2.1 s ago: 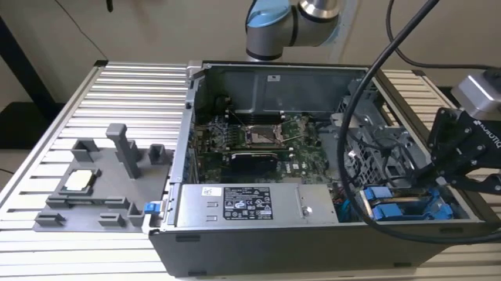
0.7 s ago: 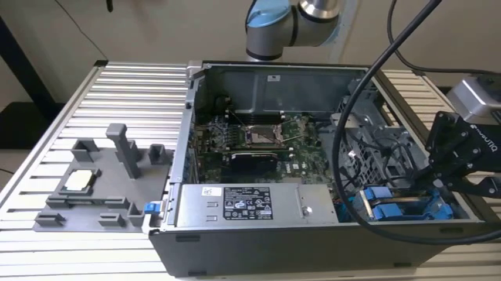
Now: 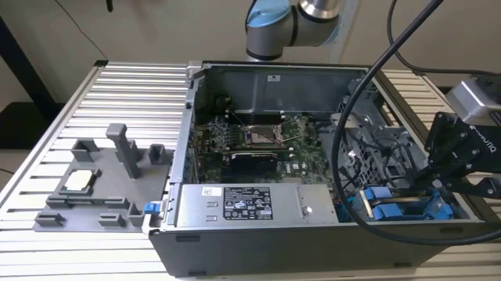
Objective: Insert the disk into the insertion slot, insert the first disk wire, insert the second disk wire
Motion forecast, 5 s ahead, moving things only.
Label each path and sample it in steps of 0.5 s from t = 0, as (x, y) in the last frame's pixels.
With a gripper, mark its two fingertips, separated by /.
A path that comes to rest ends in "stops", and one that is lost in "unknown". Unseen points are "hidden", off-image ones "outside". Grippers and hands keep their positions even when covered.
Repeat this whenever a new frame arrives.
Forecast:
gripper: (419, 179)/(422, 184) (419, 179)/(422, 184) (419, 179)/(422, 185) (418, 179)/(421, 185) (417, 180)/(420, 186) (415, 182)/(418, 188) (415, 182)/(417, 188) (414, 180)/(418, 190) (417, 174)/(424, 187) (425, 165)/(432, 179) (430, 159)/(437, 173)

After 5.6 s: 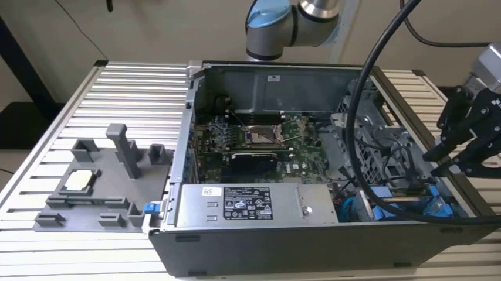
gripper: (429, 158)/(437, 172) (429, 157)/(436, 171) (428, 156)/(436, 170) (428, 155)/(435, 169) (428, 154)/(436, 167) (434, 148)/(441, 162) (437, 147)/(446, 161) (439, 150)/(448, 164) (440, 148)/(449, 162) (439, 146)/(448, 159) (433, 144)/(442, 157)

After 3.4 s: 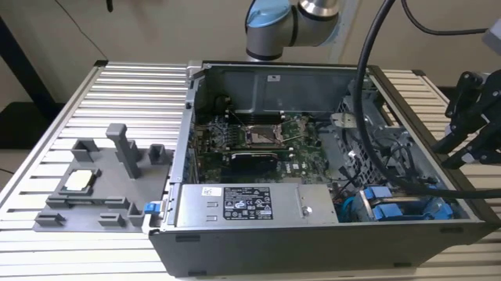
gripper: (439, 150)/(448, 164) (439, 149)/(449, 163) (440, 146)/(449, 159) (435, 145)/(443, 158) (427, 143)/(436, 156) (419, 141)/(427, 154) (409, 140)/(417, 153) (408, 140)/(415, 153) (408, 140)/(415, 152) (405, 139)/(413, 152) (399, 138)/(406, 151)

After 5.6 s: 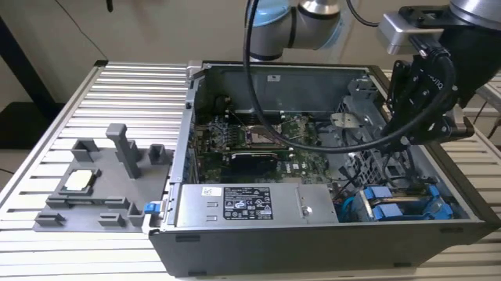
gripper: (388, 136)/(395, 148) (380, 137)/(387, 148) (379, 142)/(386, 153) (380, 146)/(388, 157) (378, 145)/(386, 156) (376, 145)/(384, 156) (375, 147)/(383, 157) (375, 147)/(383, 158) (376, 148)/(384, 158) (377, 150)/(382, 156) (378, 151)/(381, 155)

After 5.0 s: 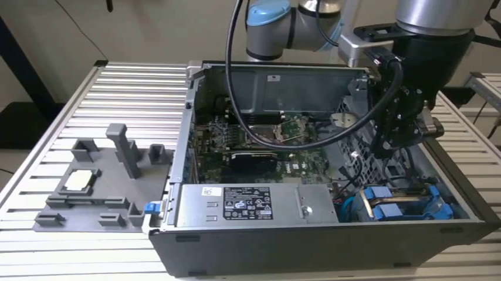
black disk data cable connector: (382, 154) (382, 153) (382, 153) (382, 153) (382, 153) (382, 154) (383, 155) (384, 156) (384, 158) (387, 164) (390, 173)
gripper: (378, 151)/(381, 155) (379, 151)/(382, 155) (376, 146)/(384, 155) (377, 145)/(384, 154) (377, 145)/(385, 155) (378, 146)/(385, 155) (378, 147)/(384, 154) (380, 150)/(383, 153) (382, 153)/(385, 156) (386, 161)/(389, 164) (390, 170)/(392, 173)

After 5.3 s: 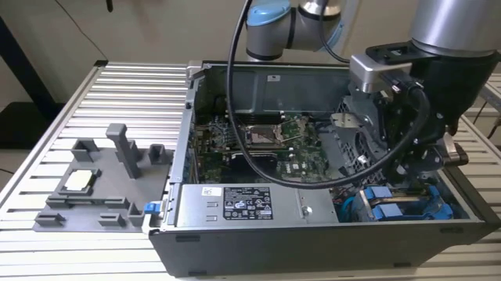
gripper: (392, 175)/(394, 178) (391, 175)/(394, 178) (388, 169)/(390, 173) (388, 171)/(390, 174) (389, 173)/(391, 177) (392, 172)/(394, 176) (396, 171)/(399, 174) (399, 170)/(401, 174) (401, 172)/(403, 176) (404, 175)/(406, 178) (404, 177)/(407, 180)

